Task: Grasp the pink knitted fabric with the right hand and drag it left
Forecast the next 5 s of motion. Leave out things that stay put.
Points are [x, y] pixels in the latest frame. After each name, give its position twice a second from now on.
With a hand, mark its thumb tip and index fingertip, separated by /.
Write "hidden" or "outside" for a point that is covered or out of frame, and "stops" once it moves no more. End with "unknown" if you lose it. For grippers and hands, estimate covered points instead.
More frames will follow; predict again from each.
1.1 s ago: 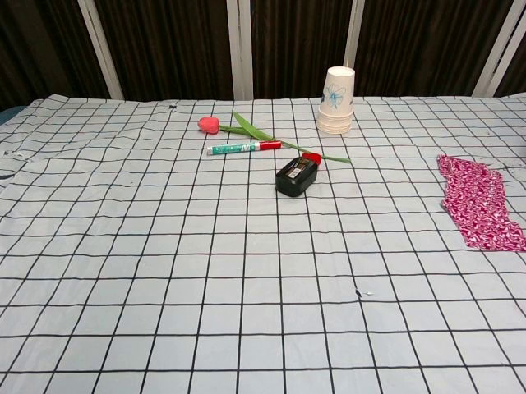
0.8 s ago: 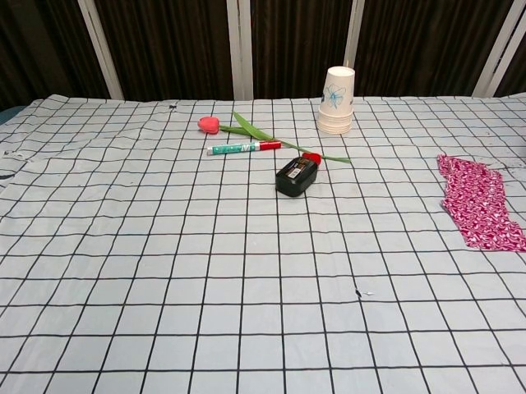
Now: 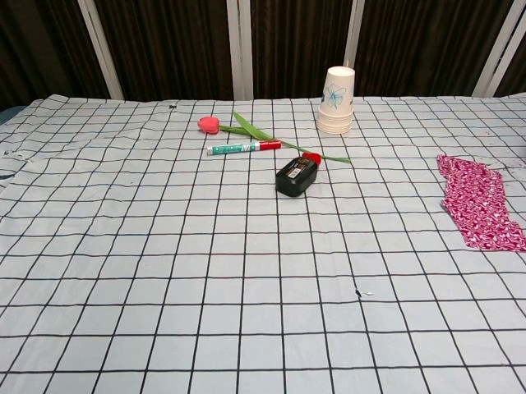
pink patterned fabric piece: [494, 235] [494, 235] [494, 235] [494, 235] [494, 235] [494, 235] [494, 235] [495, 236] [497, 239] [502, 251] [510, 265]
right five-fingered robot hand: outside outside outside outside [524, 248]/[509, 213] [524, 251]/[482, 221] [524, 254]/[484, 229] [524, 259]/[490, 234] [524, 266]/[496, 241] [524, 279]/[504, 254] [524, 295]/[516, 271]

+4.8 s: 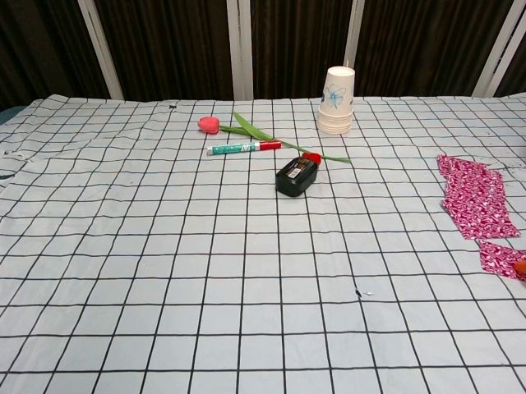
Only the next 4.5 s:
pink patterned fabric piece: [485, 224] [485, 224] [485, 224] [485, 224] [485, 224] [465, 223] [432, 223] [403, 224] [396, 224] [396, 224]
right five-fingered robot hand: [524, 291]/[514, 267] [524, 300]/[520, 277] [524, 268]/[483, 241] [524, 248]/[474, 221] [524, 246]/[474, 222] [509, 245]/[455, 223] [474, 243]/[422, 223] [443, 244]/[393, 225] [447, 224]/[396, 198] [483, 192]/[429, 139]

